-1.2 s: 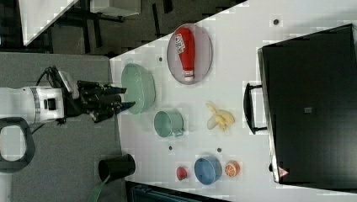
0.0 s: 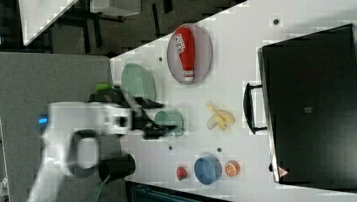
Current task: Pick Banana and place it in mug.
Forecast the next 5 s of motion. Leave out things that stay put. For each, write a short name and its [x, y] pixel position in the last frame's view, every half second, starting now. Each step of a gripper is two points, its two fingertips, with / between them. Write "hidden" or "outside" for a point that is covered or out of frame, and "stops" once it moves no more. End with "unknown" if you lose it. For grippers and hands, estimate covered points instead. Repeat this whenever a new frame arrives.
yellow peeled toy banana: [220, 117] [221, 117] [221, 118] [220, 116] [216, 113] [189, 119] [169, 124] [150, 130] [132, 135] [143, 137] [162, 134]
black robot gripper: [164, 105]/[176, 127] [186, 107]/[198, 127] [207, 109]/[219, 127] [217, 111]/[228, 124] [213, 112]/[219, 117] [184, 116]/[193, 124] [163, 121]/[173, 130] [146, 127]/[155, 135] [129, 133]/[137, 140] [140, 133]/[147, 141] [156, 129]/[162, 140]

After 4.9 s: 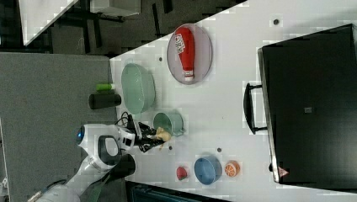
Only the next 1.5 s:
yellow peeled toy banana: [161, 136] [165, 127] stops
black robot gripper: [158, 132]/[165, 141] [147, 119]/[154, 135] [135, 110]/[144, 129] [124, 101]/[135, 125]

